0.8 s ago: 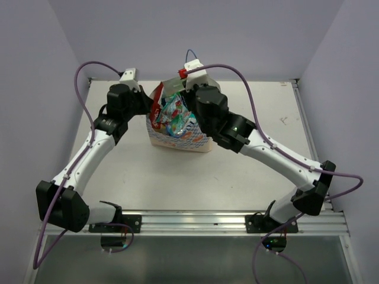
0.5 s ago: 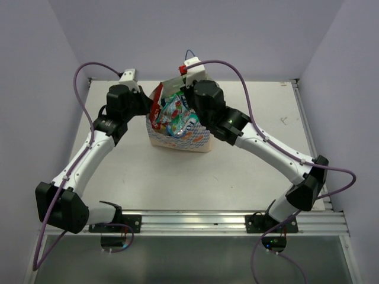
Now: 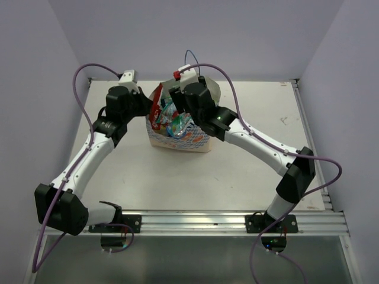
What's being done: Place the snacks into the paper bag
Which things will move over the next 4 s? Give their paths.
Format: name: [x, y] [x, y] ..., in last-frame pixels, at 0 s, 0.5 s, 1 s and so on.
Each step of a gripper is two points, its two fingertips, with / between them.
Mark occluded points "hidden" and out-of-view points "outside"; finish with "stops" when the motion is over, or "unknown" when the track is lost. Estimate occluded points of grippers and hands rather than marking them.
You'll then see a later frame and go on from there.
checkered paper bag of snacks: [182, 115] [182, 115] [182, 115] [180, 117] [177, 126] [190, 129] [191, 136] stops
robot's left gripper: [152, 102]/[152, 102] [152, 102]/[152, 102] [152, 102]/[152, 102] [150, 105]/[150, 105] [145, 113]/[145, 113] [154, 121]/[154, 121] [158, 123]/[158, 123] [143, 108]/[165, 106] [105, 88]/[129, 83]
robot's right gripper: [180, 98]/[197, 90] [201, 100]/[219, 96] [207, 103]/[212, 102] [212, 106]/[212, 106] [206, 117]/[207, 117] [222, 118]/[222, 118] [222, 128]/[222, 128] [215, 124]/[240, 117] [248, 114]/[278, 116]

